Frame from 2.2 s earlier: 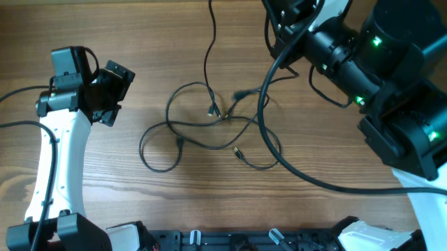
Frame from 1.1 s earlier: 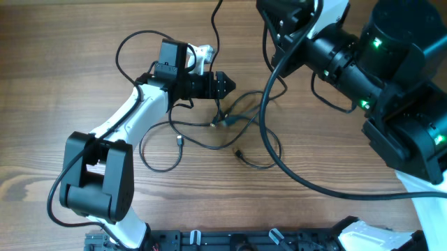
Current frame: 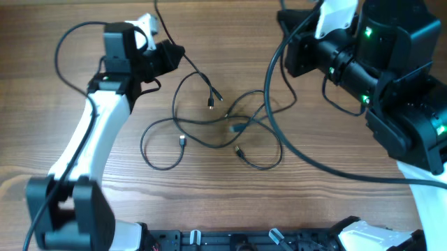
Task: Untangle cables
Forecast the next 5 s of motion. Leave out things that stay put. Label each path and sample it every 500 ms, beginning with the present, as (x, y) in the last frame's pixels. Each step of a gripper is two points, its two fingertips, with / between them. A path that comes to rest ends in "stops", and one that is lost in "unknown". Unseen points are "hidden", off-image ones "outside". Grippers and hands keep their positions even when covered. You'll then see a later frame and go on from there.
black cable: (227, 45) (205, 44) (203, 52) (200, 61) (203, 68) (206, 47) (321, 36) (407, 46) (422, 58) (426, 65) (422, 68)
black cable: (218, 110) (223, 115) (225, 118) stops
robot's left gripper: (183, 50)/(184, 50) (160, 94)/(160, 94) (148, 83)/(149, 83) (207, 62)/(207, 62) (208, 61)/(208, 61) (207, 61)/(211, 54) (187, 74)/(201, 47) (176, 79)/(192, 51) (169, 79)/(186, 51) (168, 79)/(186, 52) (174, 114)/(203, 101)
robot's right gripper: (282, 15)/(282, 15) (262, 30)/(263, 30) (249, 50)/(249, 49) (218, 66)/(218, 66) (218, 74)/(220, 72) (214, 71)/(214, 70) outside outside outside (442, 31)/outside outside/(441, 22)

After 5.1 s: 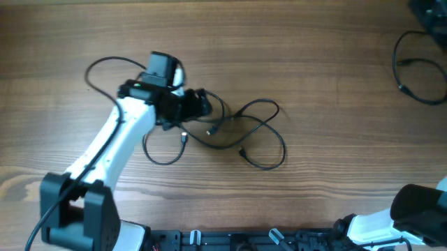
robot's left gripper: (184, 119)/(211, 109) (182, 121)/(209, 108) (209, 119)/(228, 112) (214, 95)/(214, 95) (167, 116)/(181, 106) (162, 121)/(173, 110) (164, 121)/(171, 114) (169, 82)/(169, 82) (147, 92)/(161, 79) (159, 119)/(168, 105) (164, 118)/(165, 118)
robot's right gripper: (406, 2)/(424, 22) (354, 12)/(379, 24) (350, 15)/(376, 26) (338, 23)/(363, 31) (314, 30)/(342, 34) (314, 31)/(342, 35) (314, 31)/(342, 35) (315, 31)/(342, 34) (315, 32)/(342, 35) (315, 33)/(342, 37) (313, 38)/(339, 42)

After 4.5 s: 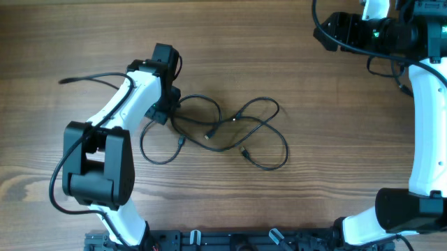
black cable: (214, 138) (212, 138) (195, 95) (184, 65) (180, 54) (214, 64) (230, 59) (219, 36) (209, 21) (271, 34) (360, 94)
black cable: (223, 121) (223, 121) (223, 118) (218, 108) (217, 105) (222, 108) (224, 97) (223, 75) (224, 74) (238, 107) (240, 109)
robot's left gripper: (159, 119)/(168, 105) (164, 118)/(165, 118) (171, 44)/(171, 44) (151, 17)/(151, 17) (135, 2)/(135, 1) (150, 82)/(152, 58) (190, 117)/(202, 106) (198, 117)/(210, 106) (198, 115)/(210, 105) (198, 111)/(210, 100) (193, 110)/(205, 99)
robot's right gripper: (315, 33)/(342, 37) (313, 38)/(339, 42) (295, 41)/(320, 42) (233, 69)/(253, 57) (203, 74)/(214, 53) (225, 63)/(225, 62) (231, 18)/(232, 18) (212, 12)/(212, 12) outside outside (379, 5)/(379, 5)

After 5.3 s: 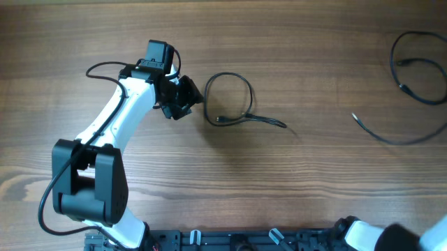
black cable: (409, 131) (403, 131) (400, 131) stops
black cable: (238, 105) (238, 105) (238, 105) (238, 105) (238, 105) (238, 105) (238, 105) (241, 115) (244, 126) (239, 133) (221, 130)
robot's left gripper: (192, 110)/(204, 100) (197, 111)/(209, 102) (180, 96)/(195, 83) (136, 87)/(153, 64) (133, 91)/(153, 64) (130, 92)/(150, 65) stops
robot's right gripper: outside (431, 109)/(446, 131) (349, 59)/(377, 60) (234, 101)/(256, 97) (237, 94)/(256, 99) (245, 105)/(258, 109) (243, 105)/(246, 106) (250, 78)/(250, 78) (243, 130)/(262, 123) (250, 137)/(278, 134) (233, 140)/(264, 150)

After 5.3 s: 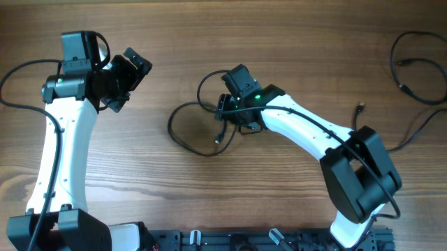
black cable: (210, 128) (245, 84) (278, 67) (309, 69) (340, 70) (353, 59) (367, 52) (371, 77) (372, 82) stops
robot's right gripper: (219, 112)/(239, 118) (237, 103)/(239, 104) outside (374, 12)/(402, 28) (381, 33)/(401, 50) (369, 5)/(365, 45) outside/(387, 4) outside/(377, 11) (258, 44)/(296, 42) (371, 41)/(434, 45) (358, 12)/(419, 17)

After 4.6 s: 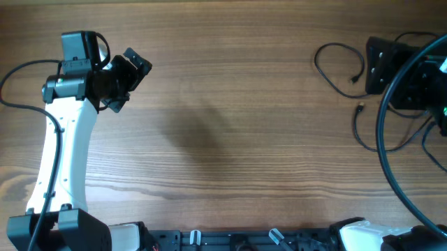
robot's left gripper: (129, 92)/(150, 65) (129, 92)/(150, 65) (129, 92)/(150, 65) (129, 92)/(150, 65) (129, 92)/(150, 65) (128, 77)/(153, 57) (139, 118)/(174, 128) (139, 130)/(174, 140) stops
robot's right gripper: (369, 41)/(432, 44) (351, 0)/(409, 6) (348, 85)/(386, 93) (325, 124)/(366, 119) (310, 133)/(347, 125) stops

